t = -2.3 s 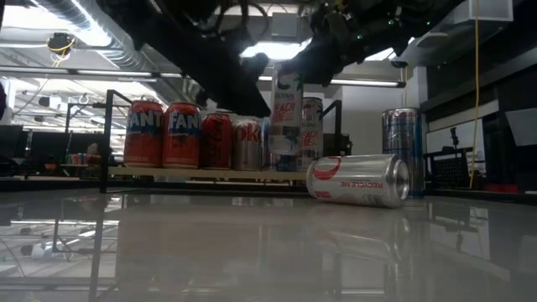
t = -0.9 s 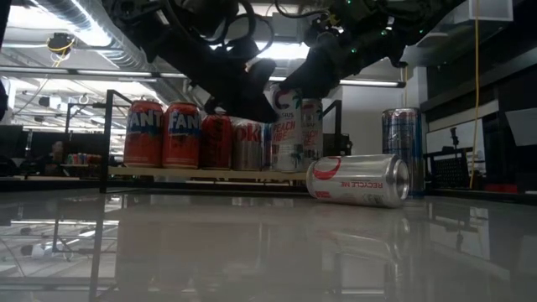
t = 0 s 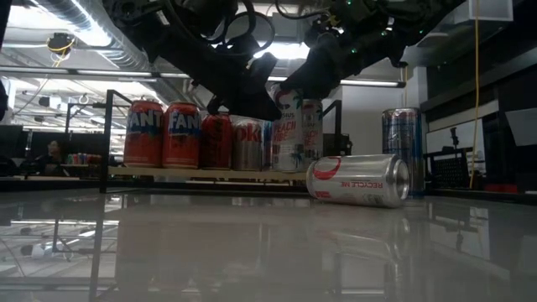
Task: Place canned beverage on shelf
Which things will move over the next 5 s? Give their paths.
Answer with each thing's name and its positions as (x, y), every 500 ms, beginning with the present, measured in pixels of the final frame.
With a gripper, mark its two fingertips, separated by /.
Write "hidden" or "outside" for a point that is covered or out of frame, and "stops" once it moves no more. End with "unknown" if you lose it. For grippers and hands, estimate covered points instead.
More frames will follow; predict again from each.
robot's right gripper: (281, 88)/(282, 97) (281, 88)/(282, 100) (280, 87)/(282, 99) (280, 86)/(282, 98) (278, 82)/(280, 94) (277, 80)/(279, 92) (274, 72)/(276, 85) (274, 72)/(276, 85) (271, 62)/(273, 75) (279, 40)/(280, 56) (285, 41)/(281, 59)

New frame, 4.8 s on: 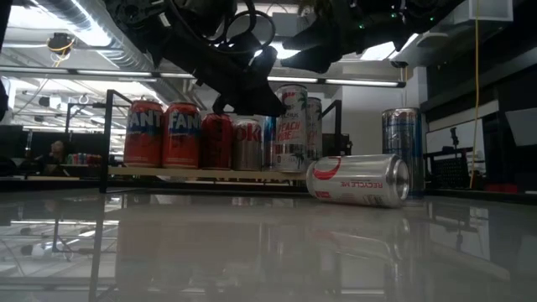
white Celsius Peach Vibe can: (292, 129) (293, 129) (293, 129) (293, 129) (294, 131) (294, 131) (294, 131) (300, 131) (307, 131) stops
robot's left gripper: (281, 115)/(285, 113) (279, 114)/(283, 112) (270, 124)/(274, 123) (268, 127)/(272, 126) (272, 119)/(277, 118) (267, 116)/(272, 115) (267, 113)/(272, 112) (279, 130)/(284, 129) (291, 129)/(296, 127) (291, 106)/(296, 104) (295, 69)/(299, 65)
robot's right gripper: (283, 45)/(282, 62) (285, 41)/(281, 59) (285, 43)/(281, 61) (292, 69)/(289, 83) (292, 76)/(291, 87) (304, 50)/(300, 64) (310, 41)/(305, 56) (310, 42)/(305, 57) (311, 43)/(306, 58) (326, 33)/(317, 50) (402, 13)/(368, 39)

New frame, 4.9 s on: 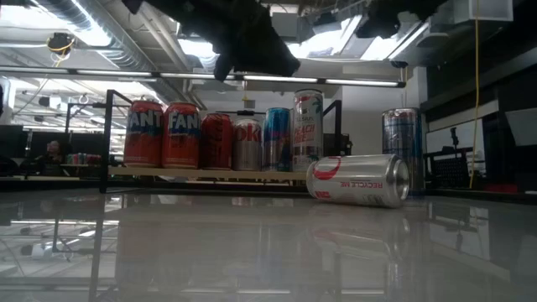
robot's left gripper: (295, 74)/(299, 70) (295, 62)/(298, 57) stops
robot's right gripper: (385, 10)/(357, 35) (425, 56)/(387, 64) (434, 85)/(386, 77) (426, 109)/(383, 108) (425, 122)/(382, 122) (422, 125)/(381, 127) (420, 127)/(381, 128) (419, 128)/(381, 129) (417, 128)/(383, 129) (410, 130)/(386, 130) (401, 132)/(395, 133)

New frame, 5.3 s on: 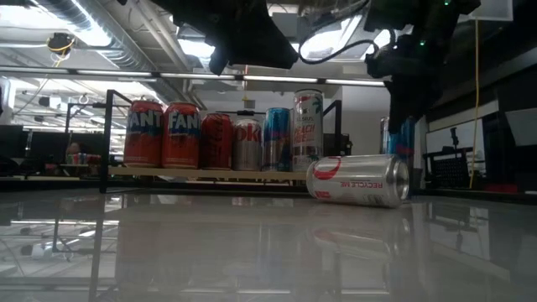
robot's right gripper: (390, 132)/(399, 134) (386, 130)/(403, 136) (385, 130)/(402, 136) (385, 130)/(402, 135) (385, 130)/(403, 136) (381, 128)/(404, 136) (375, 117)/(397, 127) (379, 76)/(375, 84) (398, 75)/(367, 81) (404, 100)/(368, 104) (401, 115)/(367, 115)

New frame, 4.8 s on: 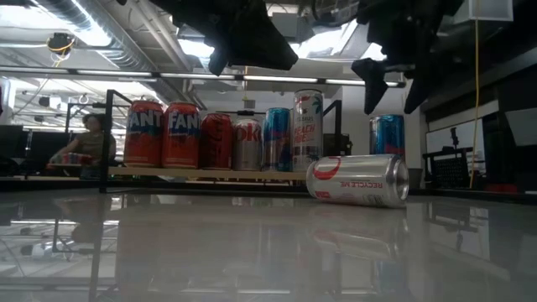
blue and silver Red Bull can: (388, 155) (388, 155) (388, 155) (388, 155) (388, 155) (388, 155) (388, 155) (387, 155) (387, 145) (372, 103) (337, 61)
robot's left gripper: (293, 67)/(297, 63) (293, 67)/(297, 63) (293, 67)/(297, 63) (293, 67)/(297, 63) (293, 67)/(297, 63) (293, 67)/(297, 63) (293, 67)/(297, 63) (293, 68)/(297, 64) (293, 74)/(297, 70) (293, 72)/(297, 68) (273, 27)/(275, 21)
robot's right gripper: (402, 113)/(367, 114) (397, 117)/(367, 118) (399, 111)/(367, 116) (399, 128)/(367, 135) (398, 132)/(367, 139) (397, 134)/(367, 141) (395, 137)/(368, 142) (396, 136)/(368, 142) (392, 136)/(374, 139) (379, 86)/(367, 92) (344, 18)/(333, 32)

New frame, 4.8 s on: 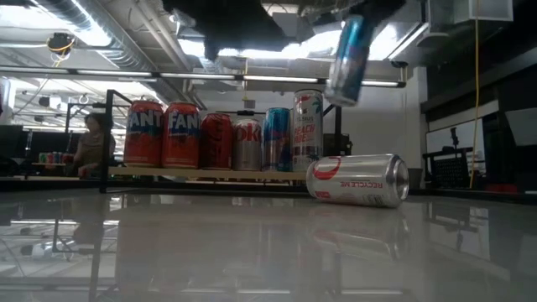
blue and silver Red Bull can: (349, 60) (318, 61) (311, 133) (305, 144) (302, 145) stops
robot's left gripper: (286, 52)/(290, 47) (255, 7)/outside (242, 5)/outside (233, 3)/outside (233, 2)/outside (233, 2)/outside outside outside (333, 13)/outside (316, 70)/(334, 55) (317, 70)/(334, 55)
robot's right gripper: (359, 39)/(348, 50) (327, 29)/(316, 45) (315, 100)/(301, 109) (305, 110)/(293, 118) (306, 111)/(293, 118) (308, 107)/(291, 118) (325, 47)/(305, 68) (391, 13)/(370, 31) (427, 44)/(406, 59) (438, 87)/(417, 98) (431, 82)/(411, 94)

